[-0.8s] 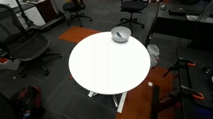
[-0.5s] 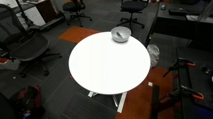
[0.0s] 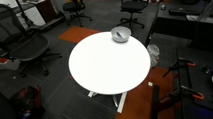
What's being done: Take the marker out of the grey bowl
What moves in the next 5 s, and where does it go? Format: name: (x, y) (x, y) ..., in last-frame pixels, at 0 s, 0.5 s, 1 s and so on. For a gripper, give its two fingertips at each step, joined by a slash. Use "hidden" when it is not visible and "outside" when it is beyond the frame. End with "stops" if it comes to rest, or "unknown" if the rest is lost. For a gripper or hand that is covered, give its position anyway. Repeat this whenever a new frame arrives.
gripper: outside outside outside (153, 4)/(147, 9) (143, 13)/(135, 17) (137, 18)/(128, 20) (132, 22)/(124, 24) (129, 27)/(121, 29) (126, 30)/(118, 32) (125, 31)/(117, 34) (122, 34)/(118, 35)

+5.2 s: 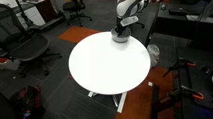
teal marker: (121, 36) (121, 36) (121, 33) (122, 28) (124, 29) (127, 33) (130, 38) (133, 43) (133, 47) (131, 51) (130, 54)
gripper: (121, 34)/(119, 35) (120, 34)/(119, 35) (118, 30)/(116, 30) (118, 25)/(117, 26) (119, 27)/(118, 28) (122, 32)/(121, 34) (125, 37)/(125, 39) (128, 42)/(127, 44) (128, 47)/(128, 48) (127, 47)/(127, 50) (125, 42)/(124, 49)

